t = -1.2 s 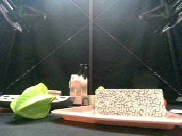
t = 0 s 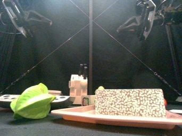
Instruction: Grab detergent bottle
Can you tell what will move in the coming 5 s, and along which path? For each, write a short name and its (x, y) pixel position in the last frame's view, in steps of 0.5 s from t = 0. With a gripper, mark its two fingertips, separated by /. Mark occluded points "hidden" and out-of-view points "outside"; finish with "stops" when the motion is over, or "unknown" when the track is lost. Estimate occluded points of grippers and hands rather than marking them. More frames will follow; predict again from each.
left gripper: (51, 23)/(51, 24) (54, 25)/(53, 26) (54, 25)/(54, 26) (54, 25)/(54, 27) (54, 27)/(53, 28) (53, 28)/(53, 30) (53, 31)/(52, 32) (52, 32)/(52, 34) (52, 32)/(51, 34) (52, 33)/(51, 35) (51, 35)/(50, 37)
right gripper: (117, 30)/(118, 32) (120, 41)/(121, 42) (126, 51)/(127, 52) (124, 68)/(125, 68) (121, 78)/(121, 78) (121, 88)/(120, 87) (126, 96)/(123, 95) (128, 100)/(124, 99) (127, 103)/(123, 101) (126, 105)/(123, 103) (125, 100)/(122, 98)

